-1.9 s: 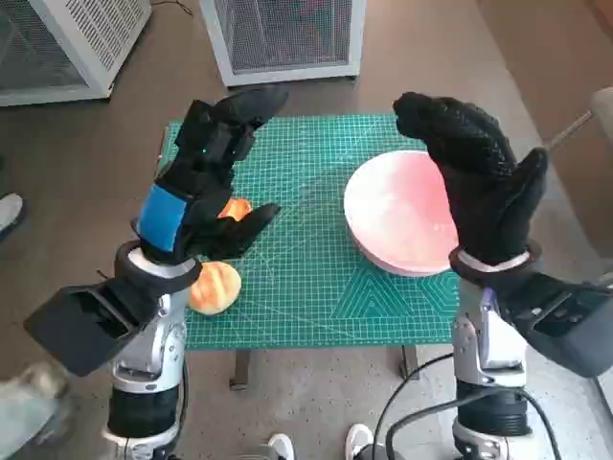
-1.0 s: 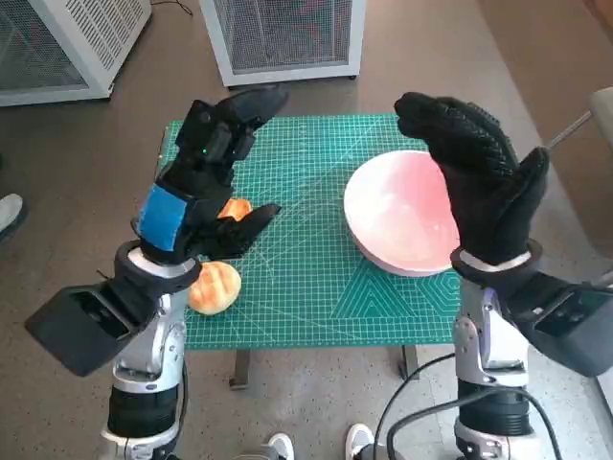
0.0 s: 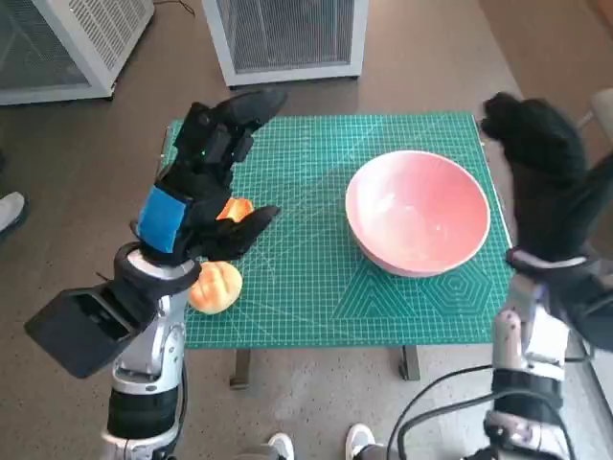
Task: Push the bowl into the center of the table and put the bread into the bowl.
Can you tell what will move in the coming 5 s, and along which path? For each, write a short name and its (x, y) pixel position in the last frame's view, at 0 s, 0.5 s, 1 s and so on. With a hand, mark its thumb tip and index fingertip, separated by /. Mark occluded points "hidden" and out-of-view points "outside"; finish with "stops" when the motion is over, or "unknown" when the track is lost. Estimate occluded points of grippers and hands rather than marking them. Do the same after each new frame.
pink bowl: (417, 214) (417, 214) (417, 214) (417, 214) (394, 214) (371, 214) (348, 214) (333, 217) (328, 218) stops
hand on the left: (277, 209)/(284, 96) (276, 208)/(282, 96) (274, 208)/(281, 96) (273, 207)/(280, 96) (269, 209)/(275, 99) (265, 211)/(270, 102) (262, 213)/(265, 105) (251, 216)/(254, 109) (242, 218)/(244, 112) (235, 214)/(236, 111) (224, 210)/(222, 106)
hand on the right: (611, 158)/(498, 99) (598, 167)/(506, 123) (584, 175)/(515, 147) (570, 184)/(523, 172) (541, 176)/(495, 166) (511, 167)/(466, 161) (482, 159)/(438, 155) (463, 154)/(420, 153) (459, 146)/(415, 144) (494, 101)/(431, 82) (515, 109)/(418, 75)

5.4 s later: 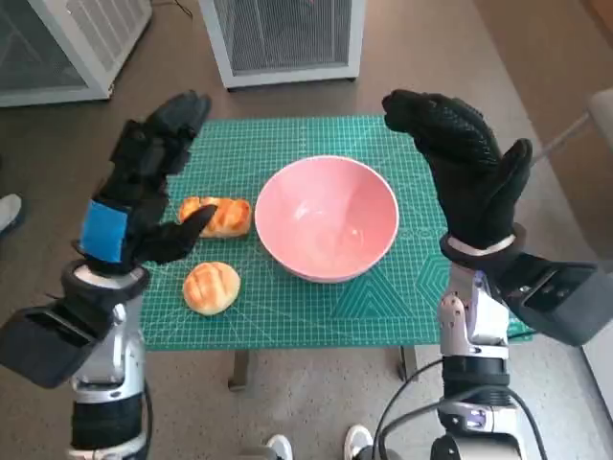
long bread roll: (216, 217) (218, 216) (221, 216) (218, 216) (216, 217) (216, 217) (216, 217) (217, 218) (217, 201) (216, 178) (227, 141)
hand on the left: (214, 207)/(208, 100) (203, 214)/(204, 111) (192, 220)/(199, 122) (211, 221)/(223, 142) (225, 225)/(241, 163) (220, 240)/(236, 182) (213, 247)/(226, 191) (211, 244)/(229, 196) (210, 224)/(230, 177) (209, 200)/(230, 153) (222, 169)/(241, 112)
hand on the right: (524, 143)/(393, 98) (525, 158)/(389, 111) (527, 173)/(385, 124) (528, 172)/(387, 123) (529, 172)/(388, 123) (528, 172)/(388, 124) (528, 173)/(388, 124) (528, 174)/(387, 125) (528, 176)/(386, 127) stops

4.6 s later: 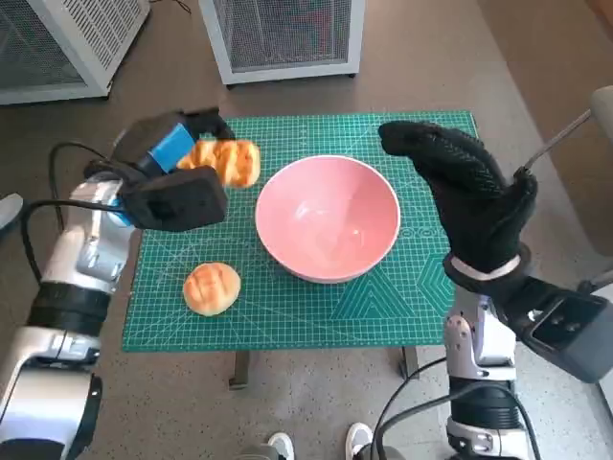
long bread roll: (218, 162) (239, 146) (291, 173) (302, 198) (313, 223) (322, 237) (327, 235) (331, 233) stops
hand on the left: (211, 186)/(232, 138) (232, 173)/(255, 117) (272, 193)/(312, 138) (279, 202)/(325, 140) (286, 212)/(338, 143) (273, 228)/(326, 153) (229, 254)/(276, 174) (186, 281)/(227, 195) (191, 302)/(230, 223) (199, 317)/(239, 248) (207, 320)/(245, 261)
hand on the right: (528, 177)/(384, 129) (528, 178)/(383, 131) (530, 183)/(382, 135) (531, 186)/(384, 137) (531, 189)/(386, 139) (531, 191)/(386, 141) (529, 192)/(384, 143) stops

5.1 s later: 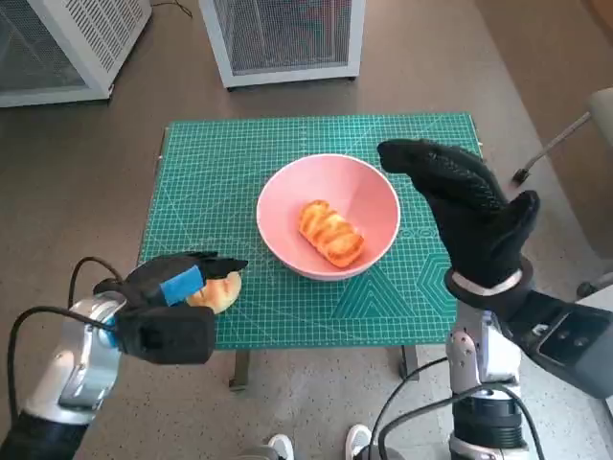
round bread bun: (212, 287) (210, 287) (205, 265) (201, 243) (227, 207) (276, 182) (328, 188) (335, 195) (329, 183) (343, 198) (343, 198)
hand on the left: (209, 320)/(246, 264) (210, 311)/(240, 272) (206, 290)/(236, 251) (203, 268)/(231, 231) (228, 235)/(259, 196) (274, 210)/(308, 174) (321, 212)/(359, 184) (328, 218)/(366, 189) (327, 220)/(376, 163) (325, 213)/(366, 127) (316, 203)/(320, 90)
hand on the right: (532, 195)/(383, 148) (533, 195)/(383, 149) (531, 194)/(382, 149) (530, 193)/(381, 149) (530, 192)/(380, 149) (532, 193)/(383, 149) (537, 198)/(389, 152) (541, 202)/(394, 153) (541, 201)/(395, 152) (544, 197)/(397, 149) (560, 185)/(410, 128)

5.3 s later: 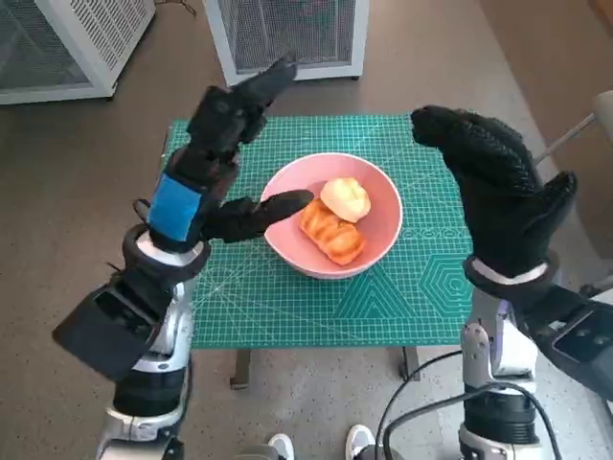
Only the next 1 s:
hand on the left: (311, 196)/(293, 67) (307, 209)/(302, 90) (304, 211)/(302, 88)
hand on the right: (569, 177)/(418, 115) (581, 170)/(421, 99) (578, 168)/(415, 95)

